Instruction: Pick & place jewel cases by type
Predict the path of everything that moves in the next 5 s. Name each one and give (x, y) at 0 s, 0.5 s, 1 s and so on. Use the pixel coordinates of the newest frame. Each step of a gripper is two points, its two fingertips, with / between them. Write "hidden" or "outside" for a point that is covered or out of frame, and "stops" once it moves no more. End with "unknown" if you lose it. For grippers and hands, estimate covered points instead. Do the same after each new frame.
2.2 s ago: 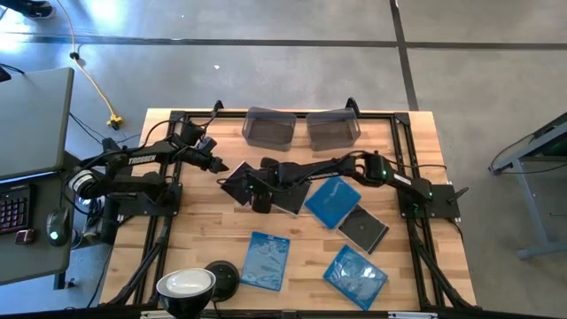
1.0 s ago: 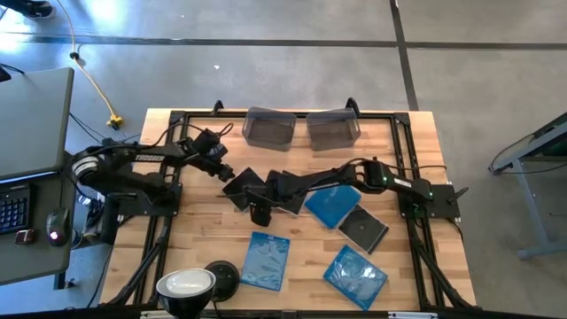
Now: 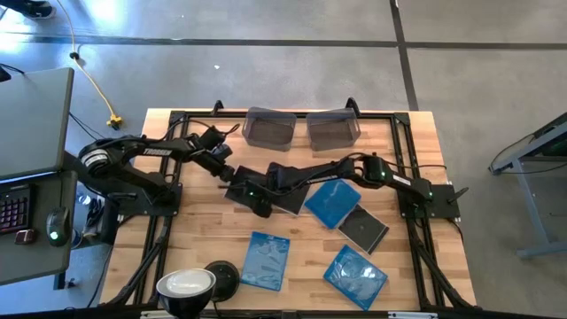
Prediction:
black CD jewel case: (247, 187) (251, 175) (252, 166) (258, 141) (262, 122) (265, 116) (265, 116) (265, 121) (268, 127) stops
robot's left gripper: (234, 180)/(238, 182) (237, 168)/(241, 172) (238, 163)/(242, 167) (244, 131)/(248, 137) (249, 126)/(254, 131) (252, 116)/(258, 120) (250, 114)/(257, 117) (247, 119)/(254, 121) (246, 120)/(253, 124) (253, 127)/(258, 132) (252, 174)/(253, 182)
robot's right gripper: (262, 190)/(266, 180) (265, 181)/(268, 172) (267, 175)/(270, 165) (271, 148)/(275, 139) (281, 126)/(285, 117) (283, 118)/(288, 109) (283, 115)/(288, 107) (282, 119)/(288, 111) (282, 123)/(287, 114) (285, 117)/(290, 107) (303, 141)/(309, 131)

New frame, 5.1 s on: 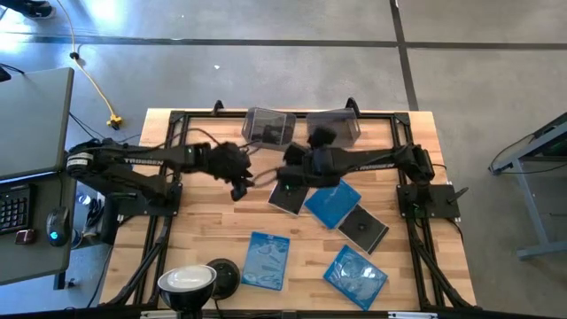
black CD jewel case: (290, 192) (289, 192) (288, 191) (283, 190) (278, 190) (279, 190) (280, 190) (278, 183) (276, 174) (272, 155) (271, 131)
robot's left gripper: (252, 176)/(254, 183) (254, 183)/(258, 189) (261, 185)/(265, 191) (259, 181)/(264, 185) (257, 177)/(261, 181) (263, 178)/(267, 182) (270, 185)/(274, 188) (270, 180)/(274, 184) (273, 163)/(276, 169) (269, 145)/(273, 150) (270, 119)/(275, 124)
robot's right gripper: (305, 148)/(310, 139) (318, 199)/(320, 189) (304, 206)/(305, 196) (291, 206)/(289, 196) (292, 213)/(288, 203) (292, 209)/(288, 200) (292, 199)/(288, 191) (293, 193)/(290, 185) (281, 184)/(278, 177) (276, 166)/(274, 160) (275, 143)/(274, 136)

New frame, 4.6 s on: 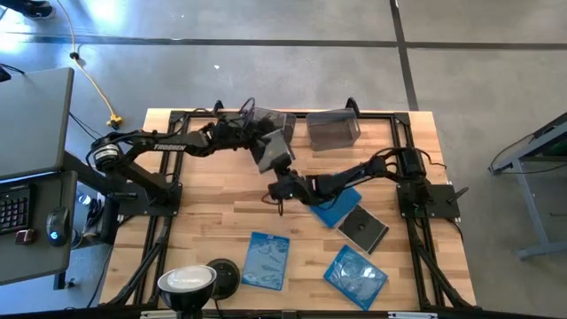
black CD jewel case: (271, 151) (271, 127) (272, 114) (270, 116) (269, 118) (272, 127) stops
black CD jewel case: (362, 229) (362, 229) (362, 229) (362, 229) (362, 229) (362, 229) (362, 229) (362, 229) (362, 229) (358, 234) (354, 239)
robot's left gripper: (269, 139)/(274, 144) (268, 115)/(274, 119) (263, 109)/(270, 114) (257, 111)/(265, 115) (254, 115)/(261, 118) (254, 115)/(261, 118) (269, 131)/(275, 136) (283, 163)/(286, 171) (296, 197)/(296, 207) (318, 218)/(315, 227) (329, 219)/(326, 228)
robot's right gripper: (276, 161)/(274, 154) (274, 139)/(273, 131) (280, 128)/(280, 119) (285, 122)/(285, 114) (287, 120)/(287, 112) (290, 121)/(290, 114) (291, 128)/(292, 120) (315, 176)/(316, 165) (354, 207)/(357, 196) (380, 211)/(384, 201) (375, 216)/(378, 207)

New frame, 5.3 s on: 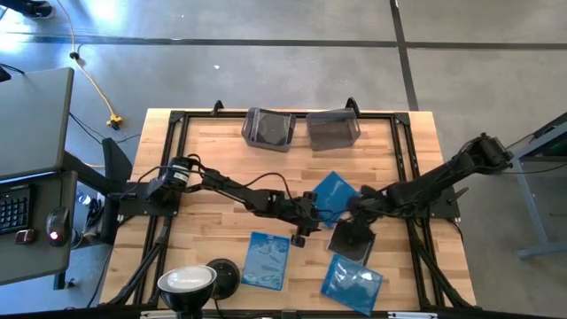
black CD jewel case: (352, 242) (350, 243) (350, 242) (350, 242) (343, 245) (338, 243) (338, 240) (336, 240) (335, 237) (333, 234) (331, 229)
blue Blu-ray case: (332, 198) (331, 198) (330, 198) (330, 198) (329, 197) (329, 192) (330, 191) (330, 191) (331, 188) (332, 186) (333, 183)
robot's left gripper: (323, 220)/(321, 229) (320, 228)/(316, 237) (326, 231)/(321, 239) (333, 226)/(327, 232) (332, 227)/(326, 230) (331, 221)/(325, 224) (317, 226)/(312, 228) (322, 229)/(315, 232) (325, 231)/(317, 234) (328, 223)/(320, 226) (320, 216)/(318, 216)
robot's right gripper: (350, 223)/(352, 214) (346, 226)/(344, 215) (372, 243)/(368, 232) (375, 244)/(369, 235) (361, 246)/(356, 240) (360, 240)/(355, 233) (364, 250)/(359, 242) (357, 244)/(353, 236) (355, 245)/(350, 238) (352, 246)/(348, 241) (347, 238)/(344, 234)

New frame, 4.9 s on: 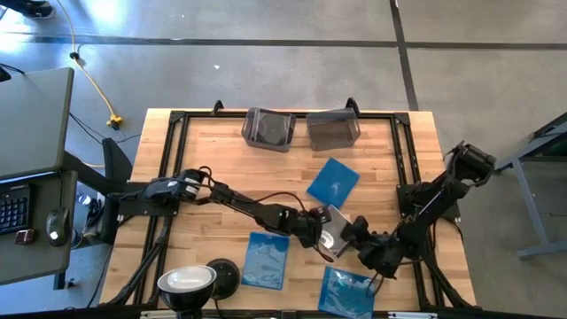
black CD jewel case: (332, 231) (326, 222) (320, 208) (315, 199) (311, 197) (310, 197) (309, 196) stops
robot's left gripper: (322, 218)/(319, 219) (313, 209)/(313, 209) (308, 200)/(307, 201) (319, 191)/(319, 191) (310, 179)/(310, 179) (302, 180)/(302, 182) (299, 183)/(302, 192) (300, 178)/(304, 187) (296, 172)/(301, 179) (298, 182)/(303, 189) (299, 182)/(303, 189)
robot's right gripper: (348, 240)/(346, 237) (339, 230)/(338, 227) (336, 221)/(334, 218) (335, 200)/(335, 197) (328, 206)/(327, 202) (325, 216)/(323, 206) (326, 219)/(323, 209) (325, 214)/(321, 206) (323, 209)/(319, 200) (321, 203)/(317, 195) (321, 198)/(319, 194)

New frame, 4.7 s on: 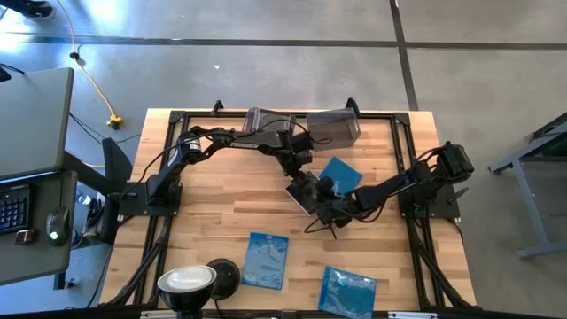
black CD jewel case: (309, 192) (314, 192) (308, 189) (302, 186) (289, 171) (274, 141) (273, 128) stops
robot's left gripper: (299, 182)/(304, 189) (300, 181)/(304, 188) (312, 179)/(314, 183) (316, 164)/(316, 167) (288, 146)/(284, 151) (274, 145)/(269, 150) (269, 148)/(266, 154) (264, 151)/(262, 157) (254, 140)/(255, 148) (264, 165)/(264, 176) (255, 171)/(257, 183)
robot's right gripper: (320, 199)/(317, 193) (324, 199)/(322, 196) (325, 198)/(325, 197) (324, 194)/(324, 193) (299, 180)/(299, 180) (279, 132)/(279, 132) (272, 125)/(272, 124) (281, 120)/(284, 115) (291, 105)/(294, 95) (302, 193)/(299, 182) (275, 237)/(271, 226)

